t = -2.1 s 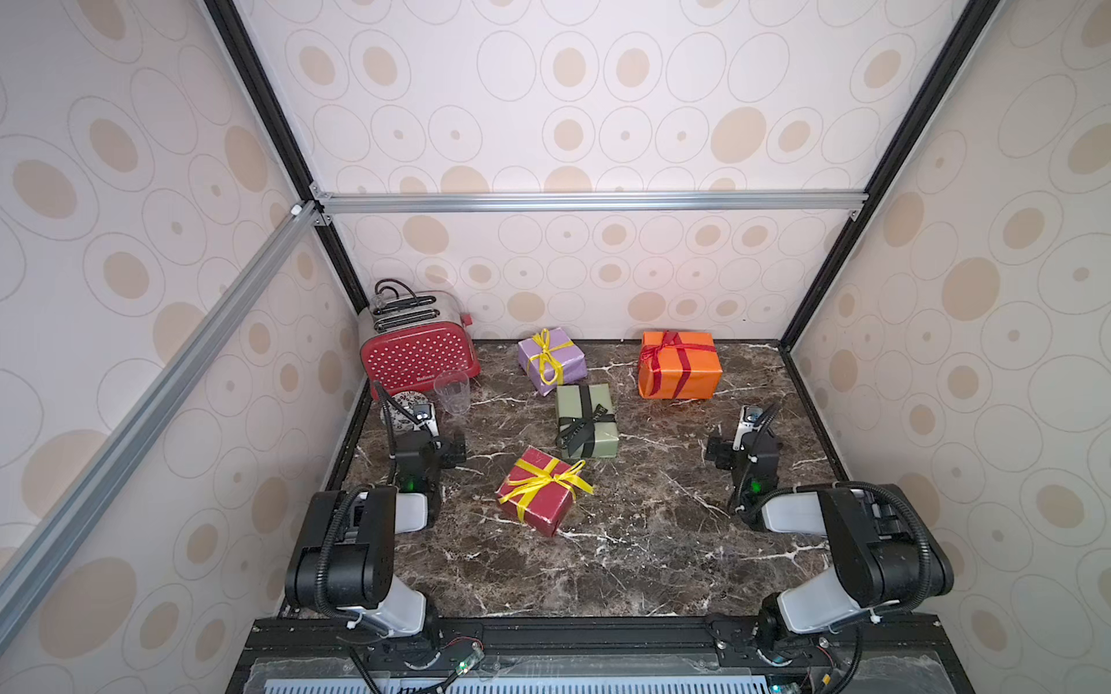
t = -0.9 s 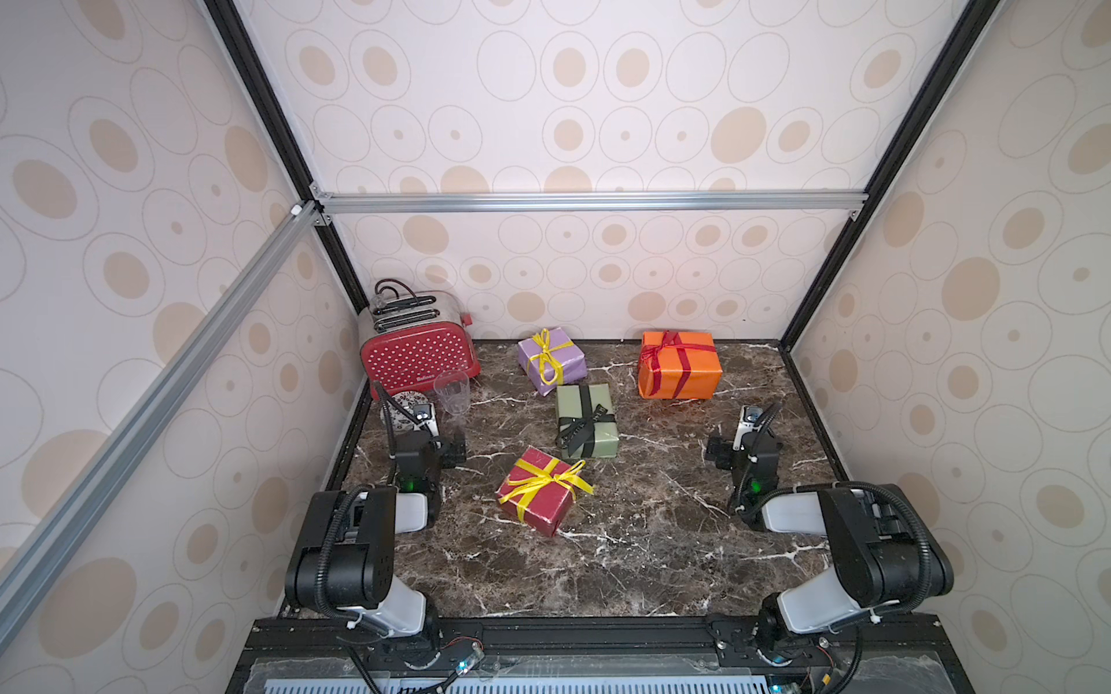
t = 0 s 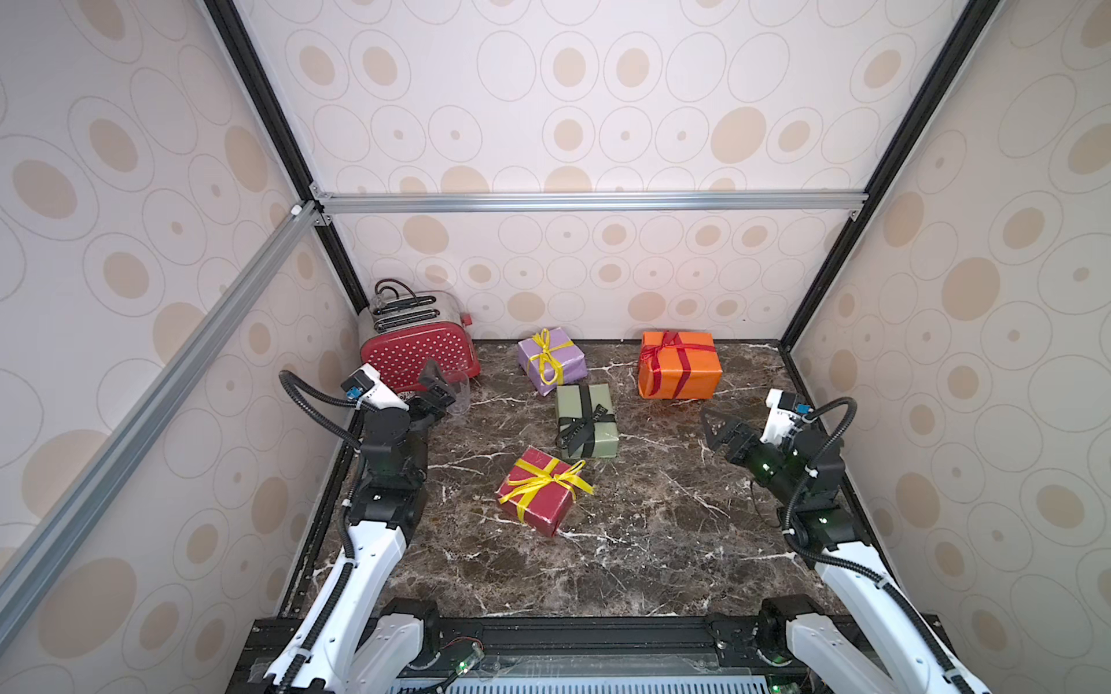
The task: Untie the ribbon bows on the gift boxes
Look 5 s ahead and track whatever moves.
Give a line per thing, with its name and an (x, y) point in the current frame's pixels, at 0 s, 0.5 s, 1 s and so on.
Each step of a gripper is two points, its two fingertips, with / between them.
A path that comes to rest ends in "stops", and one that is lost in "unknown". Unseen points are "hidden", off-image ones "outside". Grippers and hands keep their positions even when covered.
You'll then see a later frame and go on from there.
red gift box: (540, 491) (540, 491) (540, 491) (542, 493) (554, 501) (565, 509) (587, 510) stops
yellow ribbon of the red gift box: (543, 482) (543, 482) (543, 482) (546, 484) (559, 492) (572, 500) (592, 500) stops
robot's left gripper: (400, 388)/(434, 362) (483, 422)/(517, 407) (493, 499)/(534, 489) (506, 461)/(540, 450) (518, 464)/(549, 453) (540, 490)/(570, 476) (559, 501)/(585, 477) (550, 496)/(577, 469) (569, 442)/(609, 441) (554, 492)/(579, 500) (571, 497)/(589, 504)
robot's right gripper: (703, 409)/(730, 420) (627, 473)/(654, 471) (612, 488)/(635, 482) (624, 486)/(643, 481) (622, 483)/(638, 478) (618, 486)/(634, 481) (628, 483)/(641, 481) (637, 475)/(655, 475) (645, 473)/(665, 477) (647, 474)/(662, 477) (634, 472)/(641, 472)

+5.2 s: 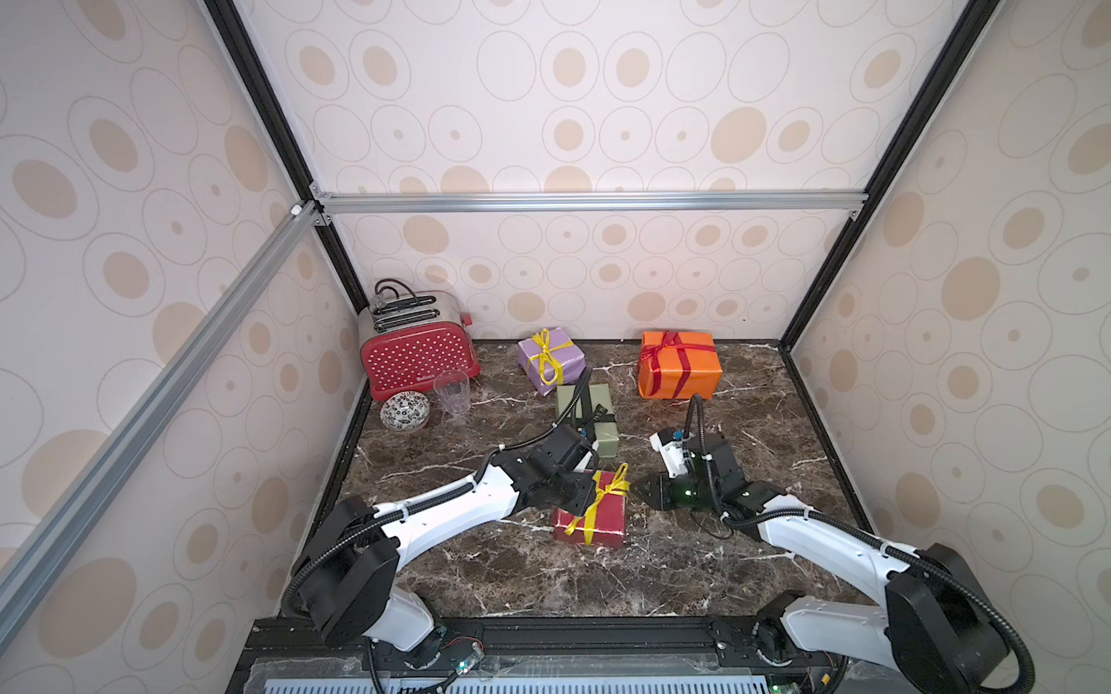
robot's left gripper: (579, 492)/(597, 499) (587, 492)/(598, 497) (583, 499)/(597, 505) (587, 501)/(596, 505) (591, 498)/(599, 502) (597, 496)/(597, 496) (602, 496)/(612, 500) (586, 491)/(600, 497) (563, 511)/(574, 515) (564, 512)/(578, 518) (567, 503)/(584, 511)
robot's right gripper: (631, 487)/(637, 486) (630, 510)/(633, 510) stops

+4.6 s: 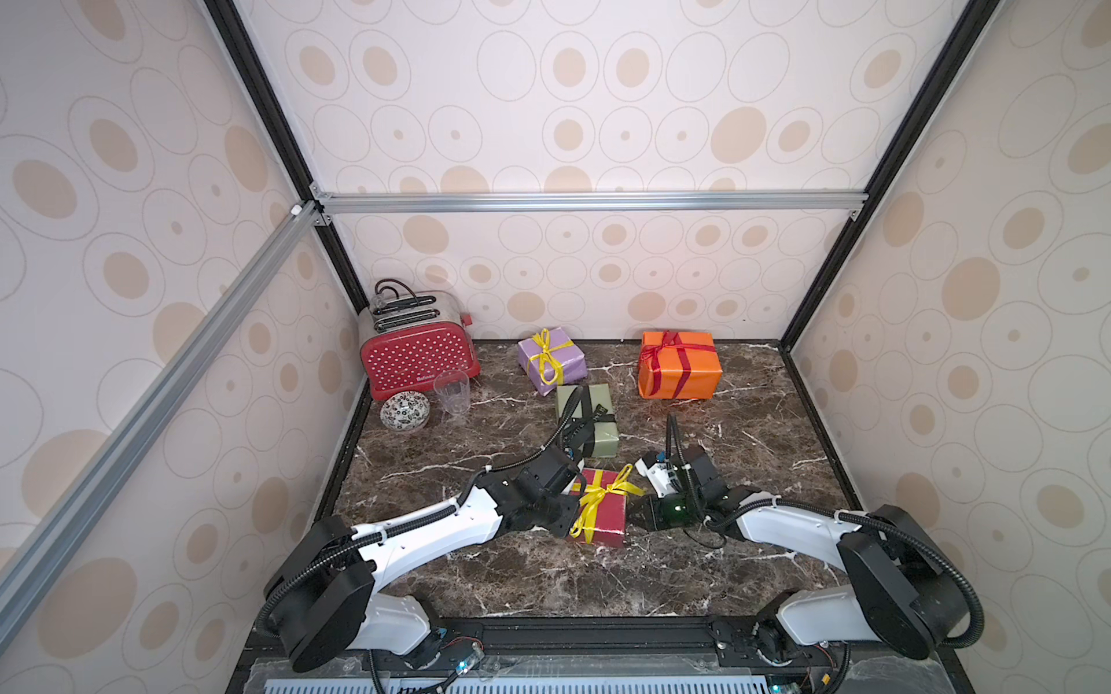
yellow ribbon of the red gift box: (597, 500) (601, 498) (606, 498) (605, 498) (604, 498) (607, 497) (616, 498) stops
robot's left gripper: (564, 511)/(579, 517) (567, 501)/(588, 512) (574, 494)/(597, 510) (583, 494)/(596, 503) (596, 498)/(597, 498) (609, 499)/(609, 499) (637, 492)/(637, 492) (626, 485)/(626, 485) (603, 485)/(603, 485) (588, 500)/(588, 500) (586, 499)/(586, 499)
robot's right gripper: (625, 516)/(628, 516) (626, 518)/(628, 518) (625, 516)/(627, 516) (625, 516)/(627, 516) (625, 517)/(627, 517) (630, 507)/(631, 507) (639, 500)/(639, 500) (639, 499)/(640, 499) (647, 493)/(648, 493) (639, 455)/(641, 455) (631, 479)/(632, 479)

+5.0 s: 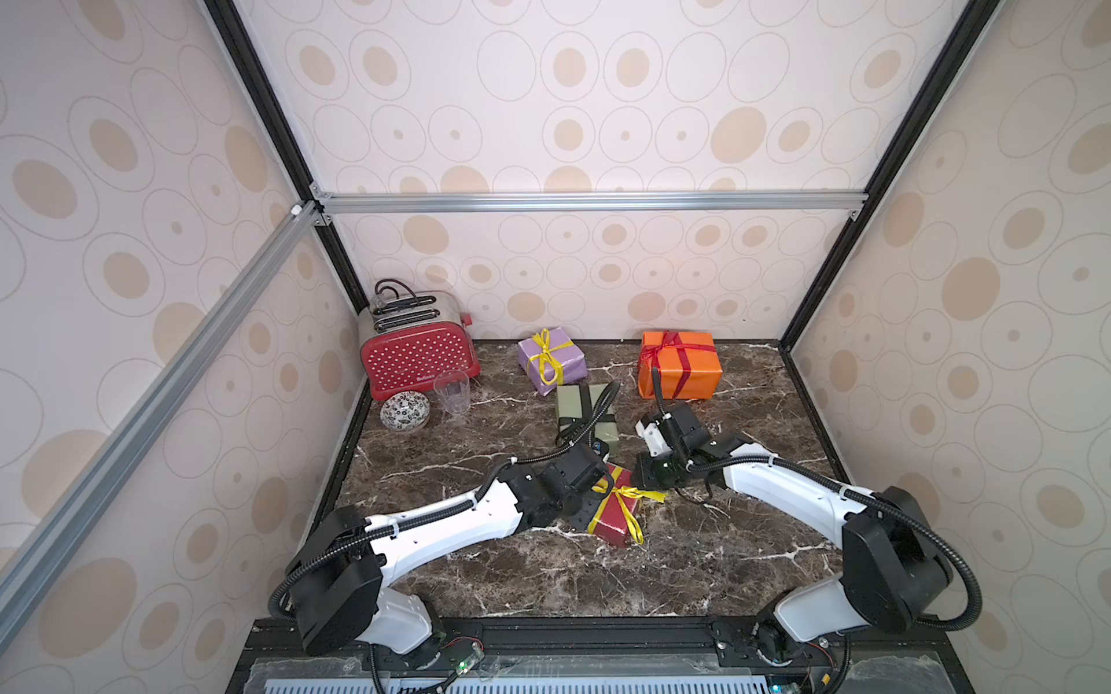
yellow ribbon of the red gift box: (620, 498) (618, 498) (605, 495) stops
robot's left gripper: (586, 499)/(586, 499) (585, 498)/(585, 498) (550, 483)/(550, 483) (514, 477)/(514, 477) (498, 473)/(528, 470) (510, 443)/(555, 450) (540, 480)/(574, 489) (535, 475)/(569, 485) stops
robot's right gripper: (631, 479)/(632, 479) (625, 474)/(625, 474) (624, 472)/(624, 472) (622, 472)/(622, 472) (618, 472)/(624, 471) (648, 463)/(656, 463) (625, 518)/(631, 516) (623, 498)/(631, 494) (618, 495)/(625, 491) (624, 489)/(624, 489) (634, 506)/(634, 506)

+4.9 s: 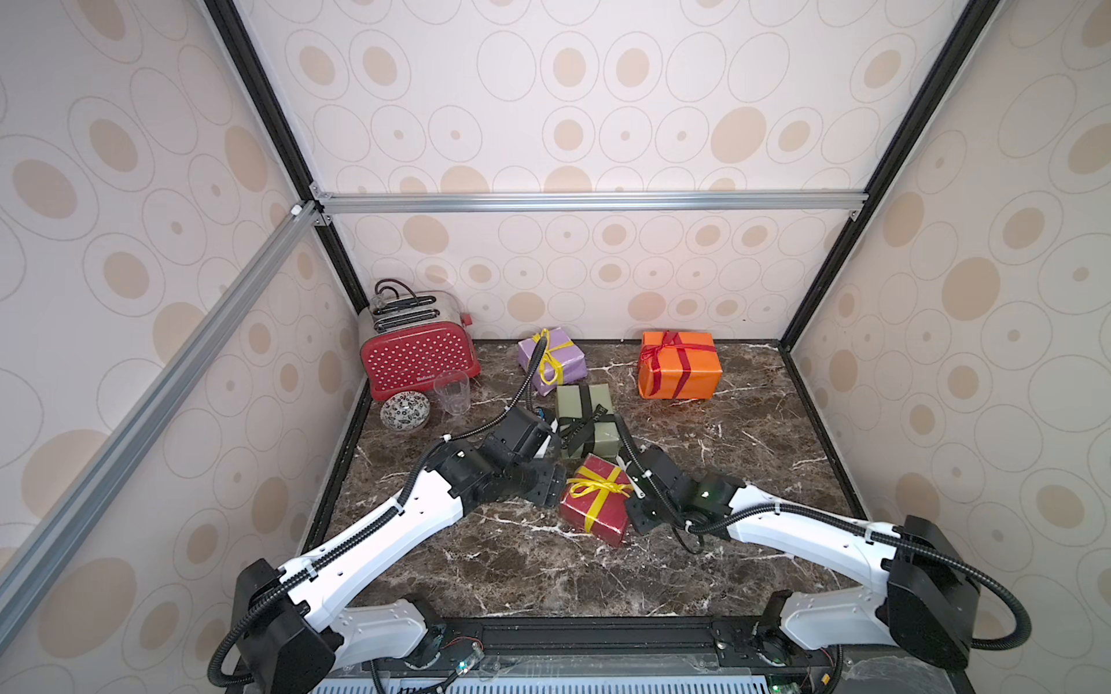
yellow ribbon of the red gift box: (599, 491) (606, 493) (609, 496) (612, 498) (618, 501) (625, 506) stops
robot's left gripper: (530, 473)/(564, 482) (534, 474)/(567, 481) (558, 483)/(588, 482) (579, 479)/(605, 471) (606, 479)/(634, 474) (611, 482)/(637, 476) (623, 511)/(642, 508) (592, 484)/(630, 485) (596, 477)/(612, 477) (602, 484)/(614, 484) (605, 489)/(629, 488)
robot's right gripper: (633, 501)/(633, 501) (652, 531)/(652, 531) (663, 543)/(663, 543) stops

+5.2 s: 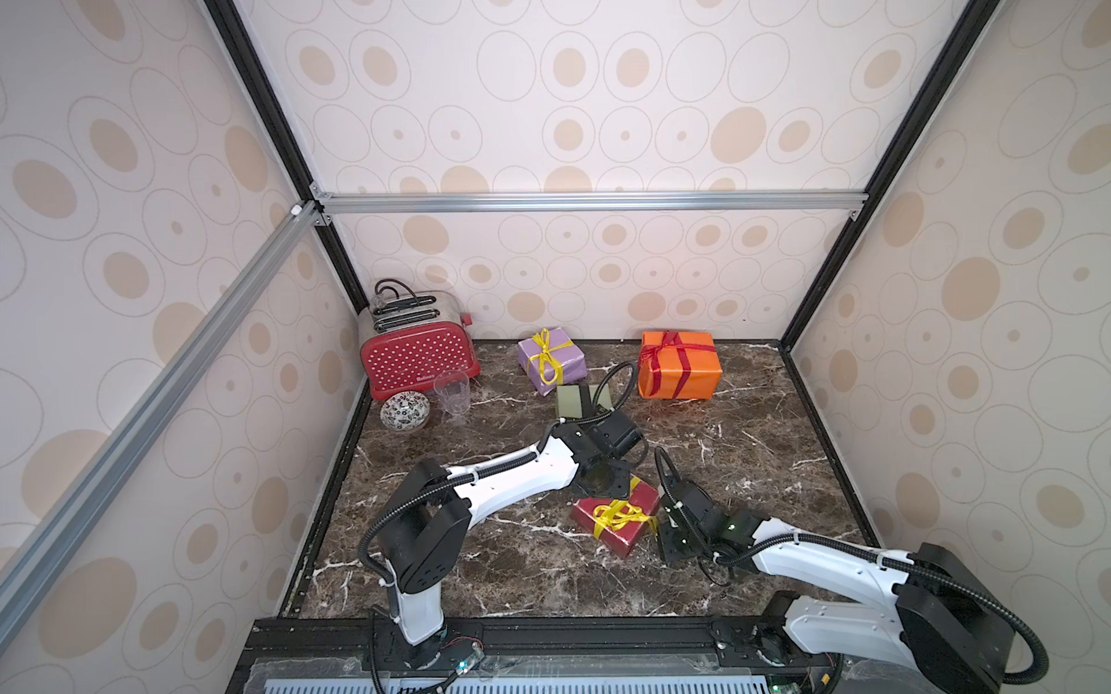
robot's left gripper: (600, 492)/(626, 490) (609, 492)/(617, 491) (604, 483)/(604, 483) (567, 472)/(567, 472) (538, 478)/(538, 478) (529, 494)/(529, 494) (519, 505)/(536, 495) (520, 481)/(557, 470) (576, 495)/(609, 496) (590, 500)/(619, 506) (609, 504)/(614, 506)
robot's right gripper: (663, 537)/(663, 537) (662, 536)/(662, 536) (663, 536)/(663, 536) (666, 533)/(666, 533) (680, 527)/(680, 527) (689, 517)/(689, 517) (684, 512)/(696, 518) (688, 495)/(710, 505) (643, 505)/(662, 506) (639, 501)/(650, 501) (653, 491)/(653, 491)

